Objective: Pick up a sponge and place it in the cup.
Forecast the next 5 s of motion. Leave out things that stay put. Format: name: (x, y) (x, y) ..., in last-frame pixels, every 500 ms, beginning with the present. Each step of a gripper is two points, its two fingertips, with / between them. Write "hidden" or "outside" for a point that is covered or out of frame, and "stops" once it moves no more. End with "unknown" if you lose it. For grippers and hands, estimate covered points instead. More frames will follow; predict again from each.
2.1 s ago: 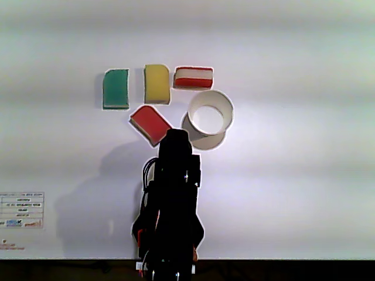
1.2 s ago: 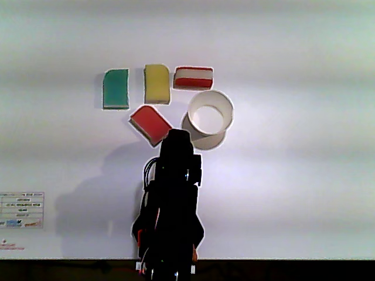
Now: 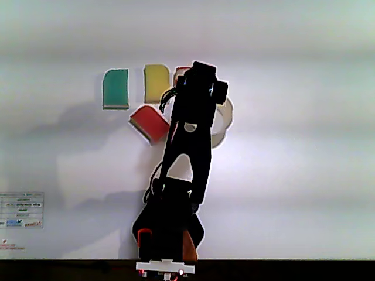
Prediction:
red and white sponge: (194, 78) (194, 78) (194, 78) (194, 78) (194, 78) (193, 70) (192, 56) (194, 42) (200, 72) (207, 102) (210, 109)
black robot gripper: (200, 79)/(199, 84) (207, 54)/(203, 72) (203, 55)/(198, 84) (201, 59)/(195, 89) (201, 64)/(196, 87) (197, 63)/(195, 78) (197, 51)/(194, 64) (198, 36)/(196, 50) (204, 66)/(202, 80) (208, 95)/(204, 109) (214, 100)/(208, 117)

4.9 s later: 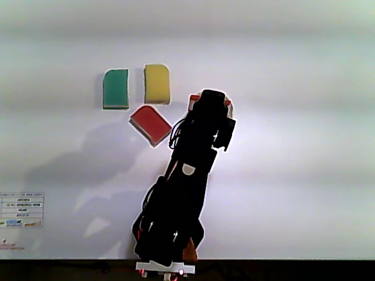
red and white sponge: (210, 108) (211, 114) hidden (211, 115) stops
black robot gripper: (213, 100)/(208, 115) (217, 98)/(208, 123) (214, 95)/(205, 122) (197, 99)/(191, 130) (184, 115)/(181, 143) (181, 137)/(180, 145) (180, 142)/(179, 145) stops

